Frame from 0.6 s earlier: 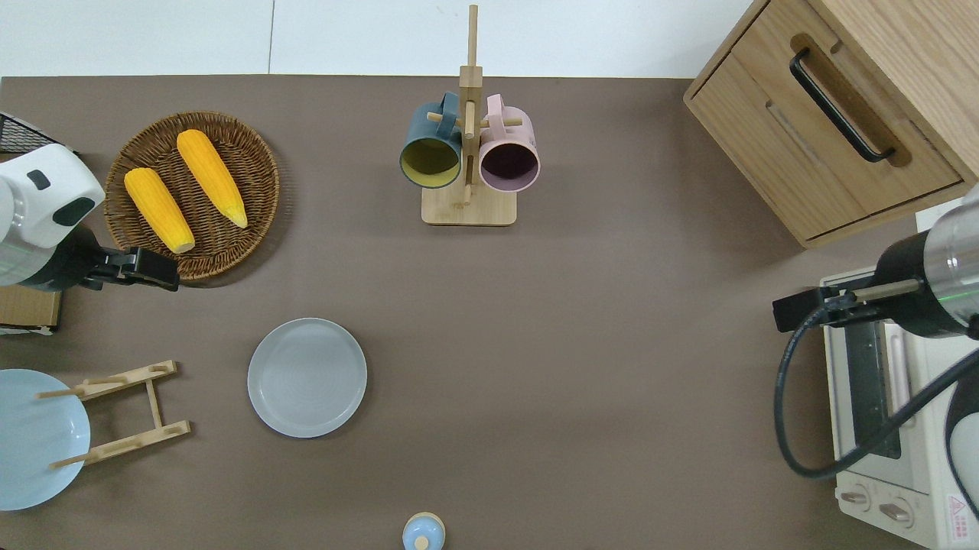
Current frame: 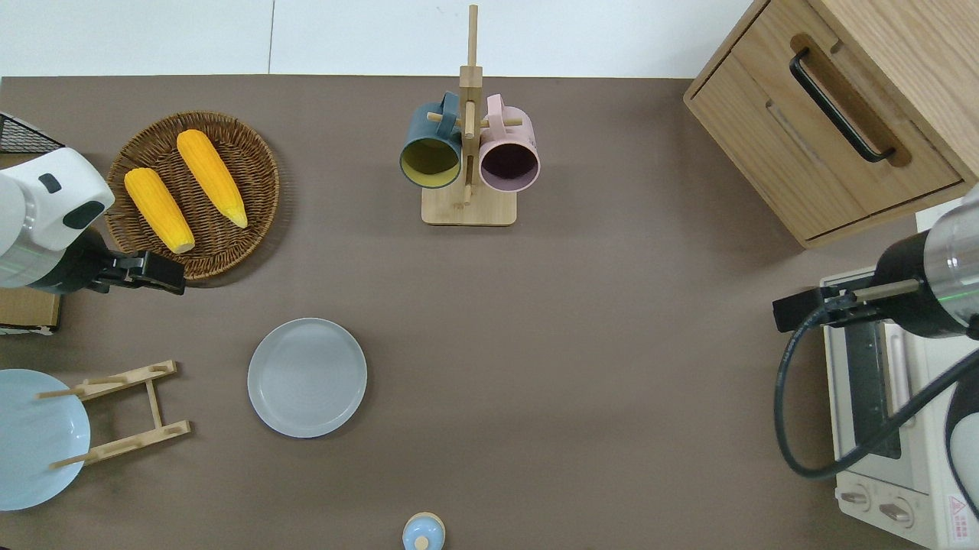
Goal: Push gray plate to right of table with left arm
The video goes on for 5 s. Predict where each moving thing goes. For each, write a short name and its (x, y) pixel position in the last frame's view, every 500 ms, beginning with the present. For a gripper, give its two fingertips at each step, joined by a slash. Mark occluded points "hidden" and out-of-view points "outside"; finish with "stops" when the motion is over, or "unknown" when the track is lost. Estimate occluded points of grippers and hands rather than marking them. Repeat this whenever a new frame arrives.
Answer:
gray plate: (308, 377) (308, 377) (308, 377) (308, 377) (308, 377) (307, 377) (305, 379) (321, 380) (344, 382) (392, 382) (444, 382)
left gripper: (184, 270)/(182, 287) (209, 309)/(208, 325) (234, 349)/(233, 362) (259, 385)/(258, 397) (279, 388)/(278, 400) (285, 385)/(285, 397) (275, 385)/(275, 397) (290, 384)/(290, 397) (313, 384)/(313, 396) (366, 385)/(366, 397) (422, 386)/(424, 398)

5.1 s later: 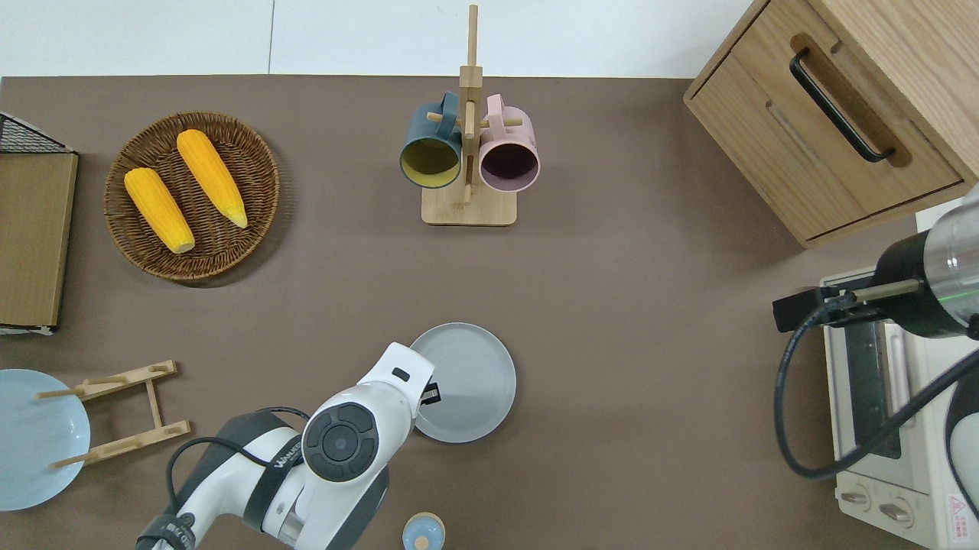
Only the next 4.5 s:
gray plate: (457, 382) (522, 376) (558, 376) (587, 377) (612, 379) stops
left gripper: (438, 387)/(439, 399) (506, 381)/(510, 392) (542, 381)/(548, 392) (570, 382)/(576, 392) (588, 379)/(595, 388) (543, 342)/(549, 354) (499, 305)/(502, 319) (429, 283)/(430, 299) (330, 277)/(328, 294) (231, 272)/(227, 290)

